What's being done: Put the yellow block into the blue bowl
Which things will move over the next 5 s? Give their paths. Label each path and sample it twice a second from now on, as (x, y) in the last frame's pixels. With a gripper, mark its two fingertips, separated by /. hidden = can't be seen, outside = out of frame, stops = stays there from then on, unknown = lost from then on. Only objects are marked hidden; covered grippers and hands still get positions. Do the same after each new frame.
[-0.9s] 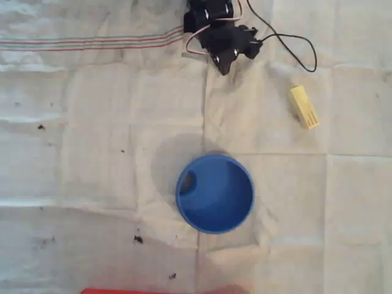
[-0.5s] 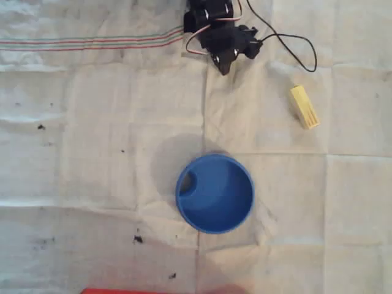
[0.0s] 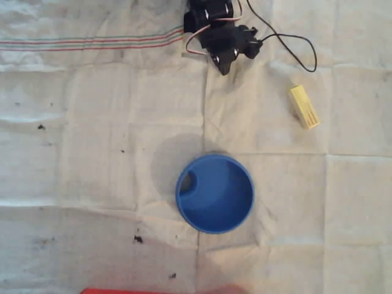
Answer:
yellow block: (304, 107) (304, 107) (304, 107) (304, 107) (304, 107) (304, 107) (304, 107) (304, 107) (303, 109) (301, 114) (288, 133)
gripper: (222, 72)/(222, 72) (226, 78)/(226, 78) (265, 87)/(265, 87) (286, 98)/(286, 98) (287, 106)/(312, 95) (296, 97)/(319, 86) (296, 102)/(318, 91) (293, 102)/(316, 92) (290, 102)/(310, 92) (290, 102)/(294, 100) (294, 116)/(300, 115)

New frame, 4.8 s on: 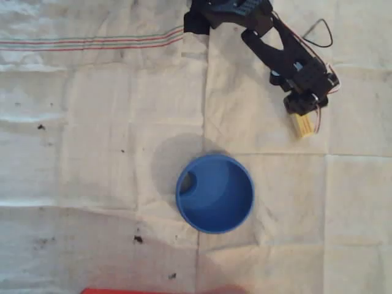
yellow block: (300, 116) (271, 157) (238, 190) (218, 195) (217, 193) (221, 190) stops
gripper: (293, 107)/(298, 105) (275, 142)/(281, 142) (239, 176)/(244, 178) (222, 180)/(226, 183) (220, 179)/(228, 187) (220, 179)/(225, 184) (237, 151)/(237, 151) (266, 116)/(266, 116) (261, 71)/(261, 71) (252, 78)/(252, 78) (246, 80)/(246, 80)

